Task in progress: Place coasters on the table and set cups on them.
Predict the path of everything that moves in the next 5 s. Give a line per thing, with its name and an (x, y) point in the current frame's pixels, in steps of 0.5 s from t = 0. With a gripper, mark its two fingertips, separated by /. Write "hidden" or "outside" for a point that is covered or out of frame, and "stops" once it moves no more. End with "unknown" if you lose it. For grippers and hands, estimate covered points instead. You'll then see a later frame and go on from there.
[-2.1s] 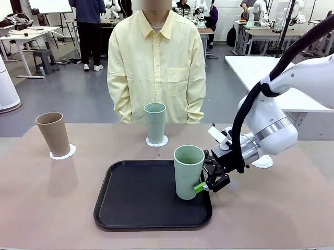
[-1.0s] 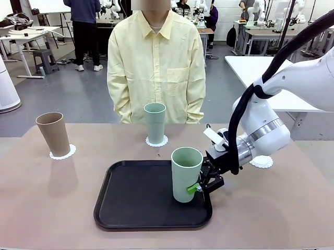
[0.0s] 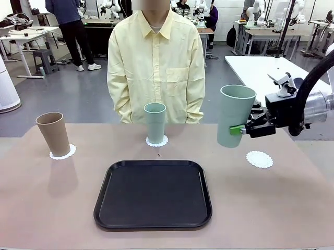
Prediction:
light green cup: (235, 115) (240, 114) (286, 106) (303, 103) (298, 107) (283, 117) (270, 127) (268, 132) (266, 137) (265, 139) (267, 141)
robot's right gripper: (226, 118)/(230, 130) (226, 118)/(230, 130) (280, 109)/(281, 119) (295, 106)/(295, 115) (294, 108)/(294, 117) (271, 118)/(273, 128) (265, 131)/(266, 140) (261, 137)/(262, 146) (258, 140)/(260, 149) (260, 141)/(263, 152) (262, 143)/(265, 153)

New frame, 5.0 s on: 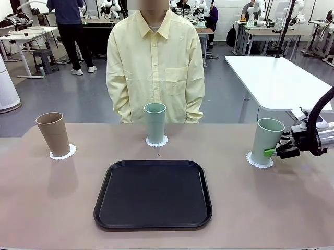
robot's right gripper: (262, 143)/(265, 153) (272, 152)/(274, 162) (299, 142)/(299, 152) (330, 128)/(319, 138) (324, 123)/(317, 137) (328, 124)/(319, 136) (327, 124)/(318, 136) (329, 127)/(320, 133) outside outside outside

